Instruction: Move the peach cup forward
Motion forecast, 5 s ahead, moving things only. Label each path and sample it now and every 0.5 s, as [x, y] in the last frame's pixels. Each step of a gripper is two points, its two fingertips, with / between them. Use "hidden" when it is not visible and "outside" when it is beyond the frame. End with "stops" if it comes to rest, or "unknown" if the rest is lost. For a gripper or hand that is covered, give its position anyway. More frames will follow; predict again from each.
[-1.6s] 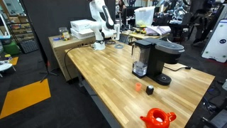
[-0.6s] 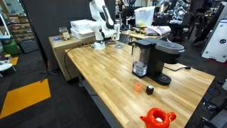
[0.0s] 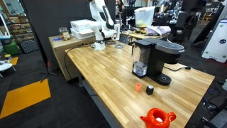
gripper: [186, 38]/[178, 39] [176, 44]/[168, 46] [176, 43]/[168, 46] [166, 41]/[159, 44] [156, 48]/[149, 54] [156, 47]/[149, 53] [154, 50]/[147, 55] [149, 55]/[142, 61] [147, 56]/[140, 62] [146, 56]/[139, 61] [145, 63]/[137, 69]

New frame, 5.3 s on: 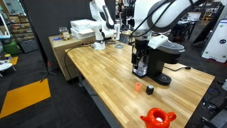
gripper: [144, 63]/[137, 69] [142, 62]/[135, 67] [144, 71]/[136, 76] [145, 76]/[136, 80] [145, 76]/[136, 80] [144, 81]/[135, 86] [142, 84]/[134, 88] [142, 85]/[135, 88] [141, 86]/[137, 88] [141, 86]/[137, 88] [140, 84]/[136, 85]

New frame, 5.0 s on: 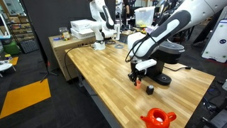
peach plastic cup: [138, 84] [144, 81] [168, 86] [184, 91] [182, 94] [189, 97] [189, 99] [182, 100] [174, 100] [169, 101] [169, 101]
gripper: [140, 84]/[136, 85] [145, 79]/[141, 82] [167, 79]/[164, 82] [189, 91]/[185, 94] [184, 93]/[178, 94] [193, 96]/[185, 96] [195, 99]/[187, 99] [182, 99]/[174, 98] [174, 100]/[167, 99] [174, 100]/[166, 99] [177, 98]/[162, 97]

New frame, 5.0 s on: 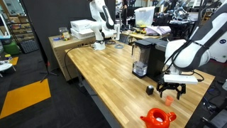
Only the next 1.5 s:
gripper: [177, 98]/[162, 97] [174, 87]/[159, 85] [189, 77]/[172, 75] [217, 73]/[197, 72]

